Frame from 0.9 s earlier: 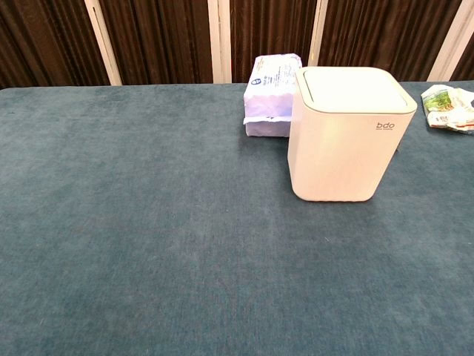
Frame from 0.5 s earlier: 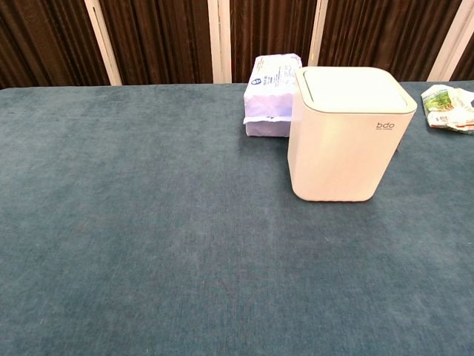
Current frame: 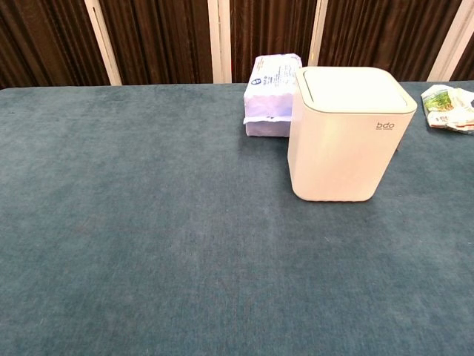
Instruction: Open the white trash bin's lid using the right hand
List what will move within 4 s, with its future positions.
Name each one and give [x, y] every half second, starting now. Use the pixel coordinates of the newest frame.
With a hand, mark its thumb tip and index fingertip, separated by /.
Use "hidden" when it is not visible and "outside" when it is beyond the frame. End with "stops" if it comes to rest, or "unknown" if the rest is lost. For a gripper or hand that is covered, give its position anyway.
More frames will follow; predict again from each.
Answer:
white trash bin lid: [353, 89] [353, 89] [353, 89] [353, 89] [353, 90] [354, 88] [350, 64] [348, 49] [348, 49]
black and white robot hand: outside outside [465, 112]/[445, 44] [423, 136]/[382, 69] [413, 150]/[375, 91] [411, 152]/[374, 98] outside outside outside

